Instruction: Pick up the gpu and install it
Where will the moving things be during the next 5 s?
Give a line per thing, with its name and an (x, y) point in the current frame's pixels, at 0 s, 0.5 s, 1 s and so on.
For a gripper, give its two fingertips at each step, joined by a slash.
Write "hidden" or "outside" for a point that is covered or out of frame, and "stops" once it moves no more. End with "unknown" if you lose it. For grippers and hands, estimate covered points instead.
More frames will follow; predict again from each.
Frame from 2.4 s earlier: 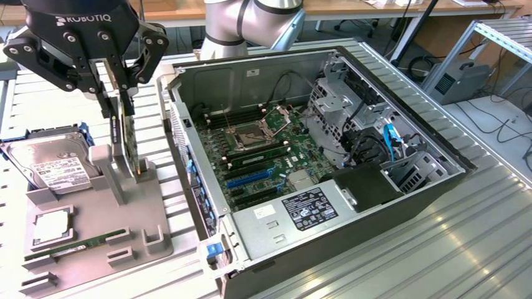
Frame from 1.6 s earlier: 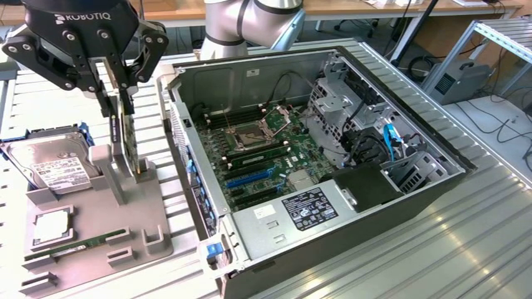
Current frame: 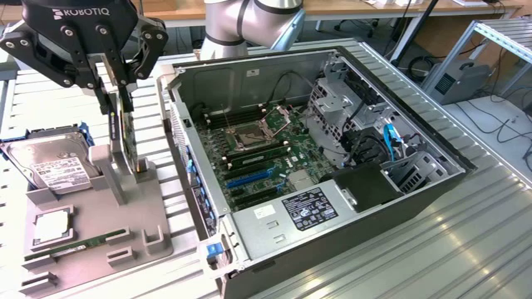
graphics card: (122, 124) (122, 123) (122, 122) (122, 120) (126, 116) (137, 114) (147, 112) (153, 111) (157, 111) (162, 110) (167, 109)
gripper: (127, 107)/(111, 109) (127, 106)/(111, 108) (127, 106)/(110, 108) (126, 103)/(109, 105) (128, 99)/(111, 101) (150, 96)/(134, 98) (153, 95)/(138, 97) (158, 95)/(142, 97) (164, 94)/(148, 96) (167, 93)/(152, 95) (172, 92)/(157, 94)

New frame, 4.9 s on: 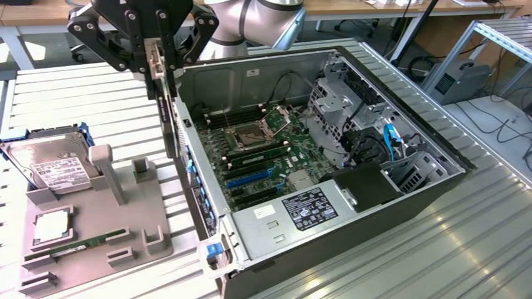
graphics card: (166, 109) (170, 108) (174, 108) (177, 107) (181, 106) (185, 106) (189, 105) (192, 104) (196, 104) (199, 103) (204, 102)
gripper: (172, 93)/(157, 94) (175, 92)/(160, 94) (179, 91)/(164, 93) (182, 91)/(168, 93) (186, 90)/(171, 92) (189, 90)/(175, 92) (192, 89)/(178, 91) (195, 89)/(182, 91) (199, 88)/(185, 90) (203, 88)/(189, 89) (207, 87)/(193, 89)

